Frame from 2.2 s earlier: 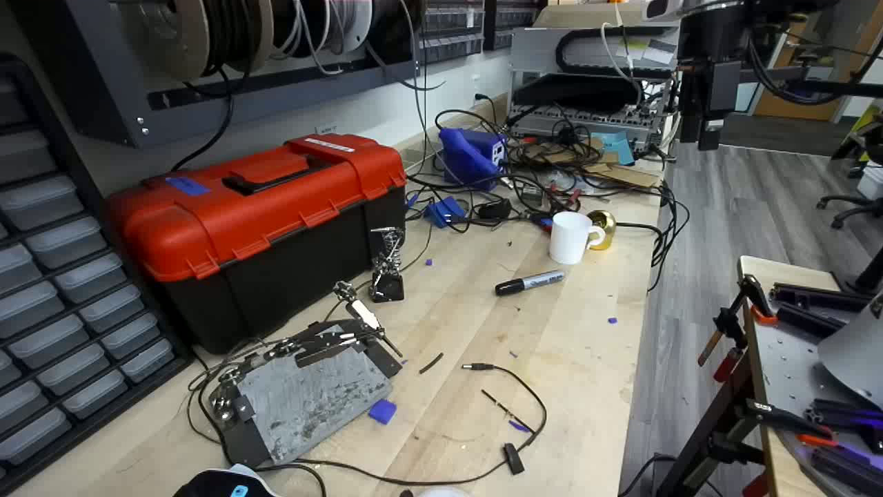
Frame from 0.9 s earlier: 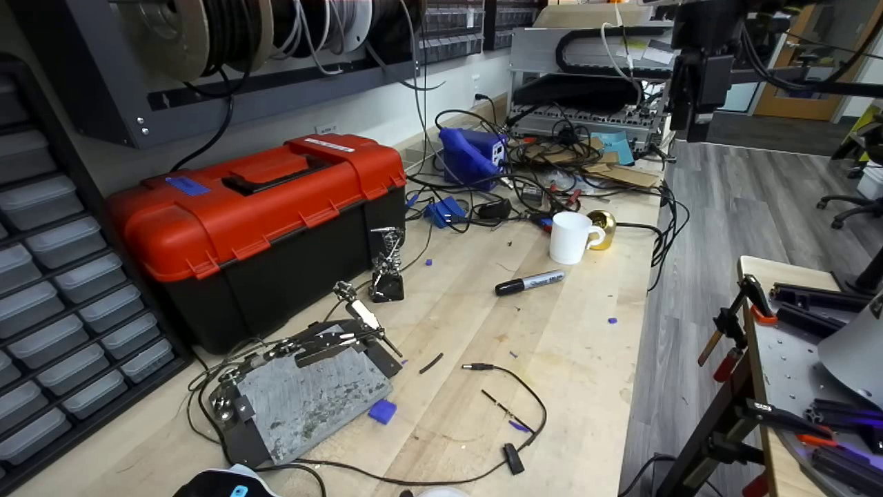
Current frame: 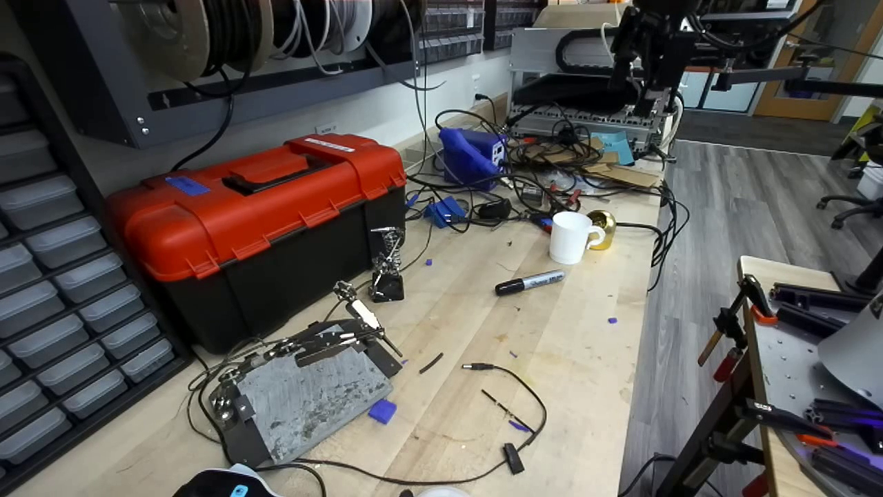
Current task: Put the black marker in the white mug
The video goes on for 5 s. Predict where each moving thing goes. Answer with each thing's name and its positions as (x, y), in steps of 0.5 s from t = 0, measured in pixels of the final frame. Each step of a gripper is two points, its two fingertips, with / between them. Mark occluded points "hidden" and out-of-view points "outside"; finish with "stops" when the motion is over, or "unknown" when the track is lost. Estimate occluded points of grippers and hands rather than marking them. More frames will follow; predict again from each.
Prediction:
gripper: (614, 90)/(638, 114) (591, 121)/(620, 146) (576, 143)/(607, 168) (573, 146)/(605, 172) (560, 144)/(594, 170) (540, 160)/(579, 185) (530, 195)/(570, 218) (533, 212)/(570, 236) (541, 216)/(569, 241) (531, 216)/(554, 242) (520, 233)/(543, 260)

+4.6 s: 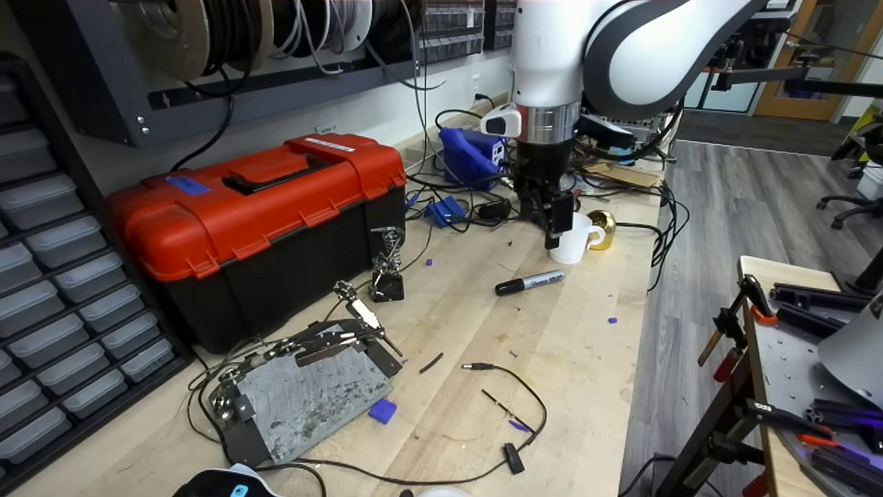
black marker: (530, 282) (530, 282) (530, 282) (530, 282) (530, 282) (530, 282) (529, 282) (529, 262) (531, 228) (542, 197) (549, 197)
gripper: (526, 219)/(550, 246) (519, 236)/(542, 263) (511, 249)/(535, 277) (508, 261)/(531, 290) (510, 271)/(533, 298) (513, 282)/(526, 299) (514, 285)/(519, 291) (512, 270)/(516, 276) (515, 230)/(519, 236) (523, 197)/(526, 201) (535, 180)/(537, 185)

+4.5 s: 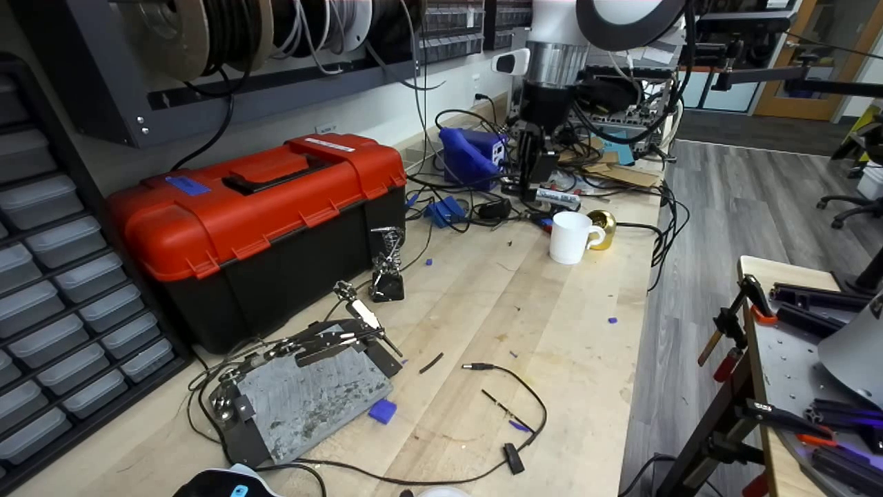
black marker: (542, 195) (550, 197) (557, 200) (565, 203) (573, 202) (577, 188) (572, 176) (563, 167) (561, 174) (561, 186) (559, 188)
gripper: (524, 195)/(527, 199) (535, 180)/(537, 185) (539, 184)/(541, 189) (549, 196)/(549, 201) (561, 195)/(561, 200) (563, 178)/(562, 183) (558, 169)/(558, 174) (549, 159)/(549, 164) (544, 164)/(544, 169) (545, 177)/(545, 182) (547, 181)/(547, 186)

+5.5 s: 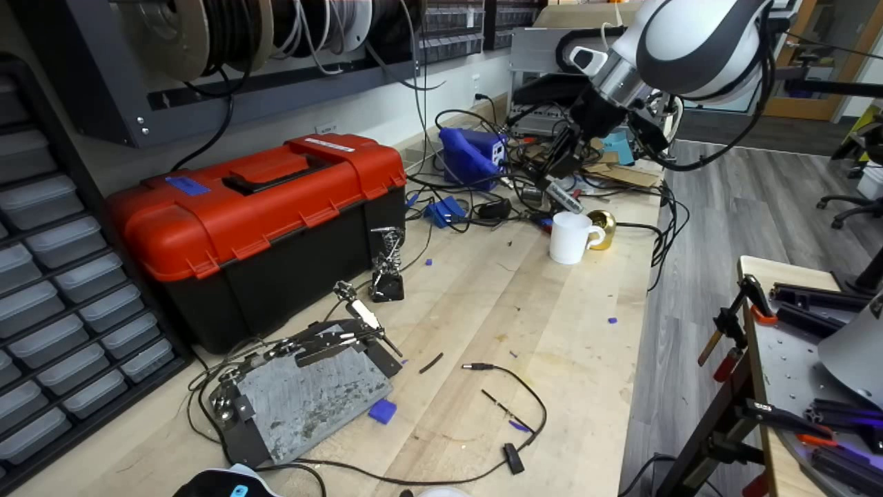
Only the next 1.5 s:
black marker: (552, 188) (552, 197) (554, 208) (556, 219)
gripper: (540, 182)/(540, 186) (539, 190)/(539, 195) (543, 190)/(542, 202) (550, 185)/(549, 205)

